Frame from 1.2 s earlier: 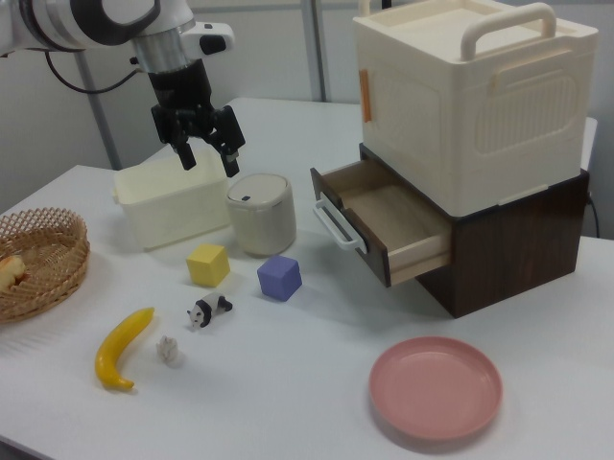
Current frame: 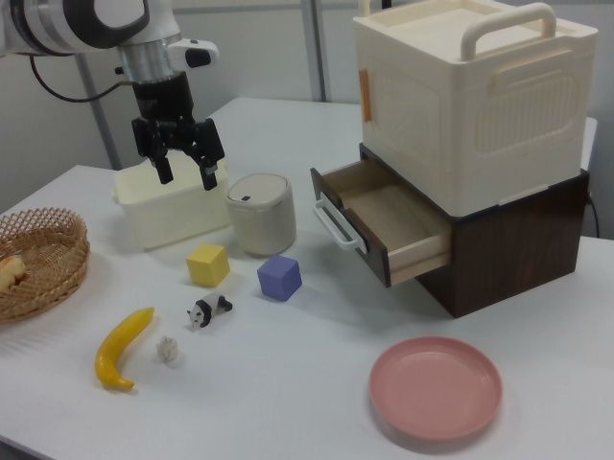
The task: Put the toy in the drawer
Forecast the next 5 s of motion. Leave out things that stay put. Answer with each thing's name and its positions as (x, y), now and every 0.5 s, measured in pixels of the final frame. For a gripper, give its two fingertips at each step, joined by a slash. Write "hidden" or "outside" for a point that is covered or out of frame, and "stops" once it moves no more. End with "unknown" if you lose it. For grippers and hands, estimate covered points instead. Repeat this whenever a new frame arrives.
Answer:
panda toy: (209, 310) (209, 310) (209, 310) (209, 310) (209, 310) (209, 310) (211, 303) (219, 272) (229, 242) (269, 216) (309, 190)
gripper: (212, 188)/(171, 183) (211, 190)/(171, 185) (221, 194)/(181, 189) (236, 225)/(197, 220) (232, 262)/(196, 255) (229, 297)/(199, 286) (227, 309)/(205, 301) (221, 304)/(208, 299) (241, 236)/(228, 233) (287, 177)/(270, 179) (324, 161)/(307, 169)

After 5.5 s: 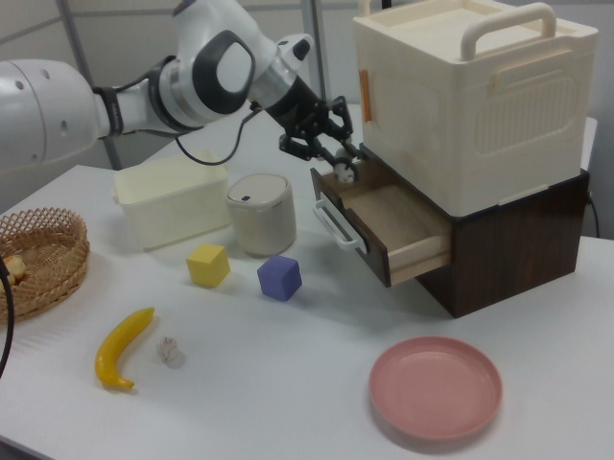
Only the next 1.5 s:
panda toy: (346, 166) (365, 191) (384, 215) (390, 224)
gripper: (353, 153)/(337, 164) (365, 165)/(345, 177) (369, 154)/(333, 177) (334, 159)/(300, 171)

